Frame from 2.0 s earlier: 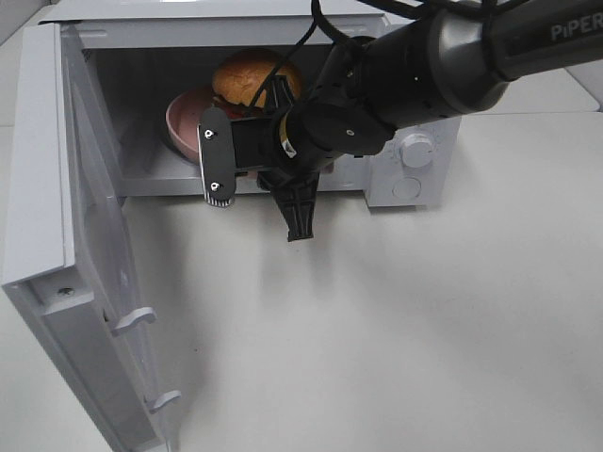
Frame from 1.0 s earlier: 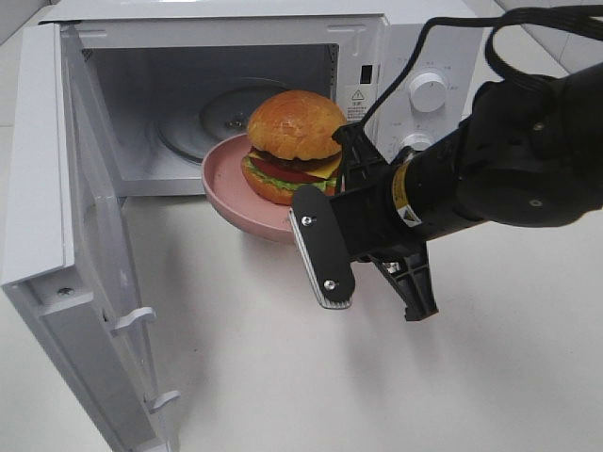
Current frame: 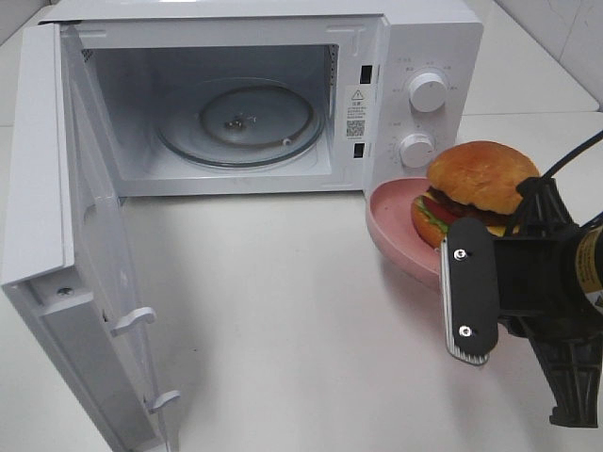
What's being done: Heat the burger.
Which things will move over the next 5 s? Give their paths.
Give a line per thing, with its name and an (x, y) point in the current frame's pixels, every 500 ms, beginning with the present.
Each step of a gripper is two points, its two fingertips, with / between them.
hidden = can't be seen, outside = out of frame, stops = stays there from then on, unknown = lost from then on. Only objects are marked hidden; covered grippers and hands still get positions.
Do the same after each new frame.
pink plate: (461, 235) (539, 265) (575, 269) (582, 262) (575, 267) stops
burger: (477, 200) (561, 234) (584, 250) hidden (599, 243) stops
right gripper: (502, 272)/(504, 290) (536, 295)/(537, 313) (543, 291)/(541, 309) (548, 290)/(543, 306) (529, 282)/(514, 300) (521, 248)/(497, 246) (542, 216)/(521, 164) outside outside outside outside

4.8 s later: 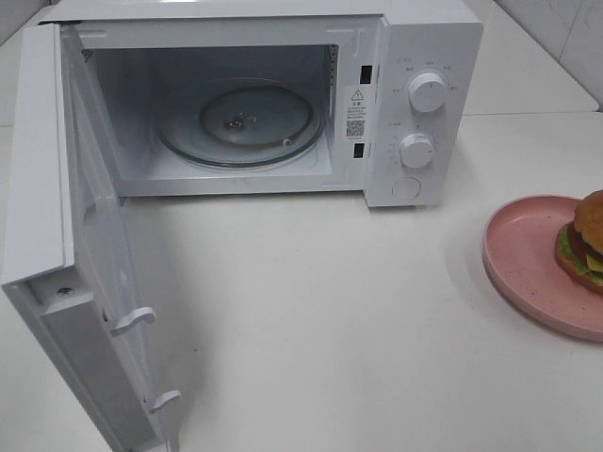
white microwave door: (81, 239) (81, 239) (81, 239) (81, 239) (81, 239) (124, 221) (168, 202) (218, 160) (224, 125) (221, 120) (220, 119)
left gripper: outside outside outside outside outside outside (94, 182)/(100, 162) (157, 169)/(163, 153) (233, 147)/(240, 131) (312, 137)/(327, 119) (346, 144)/(363, 128)

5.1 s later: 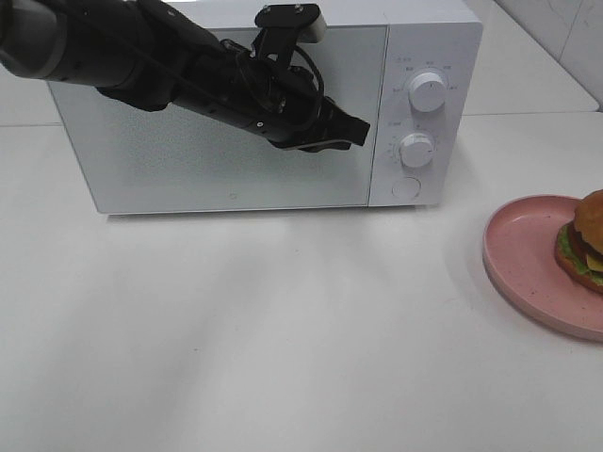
left gripper: (351, 146)/(367, 131) (295, 221)/(311, 202) (174, 223)/(216, 185) (116, 203)/(162, 153) outside outside outside outside outside outside outside

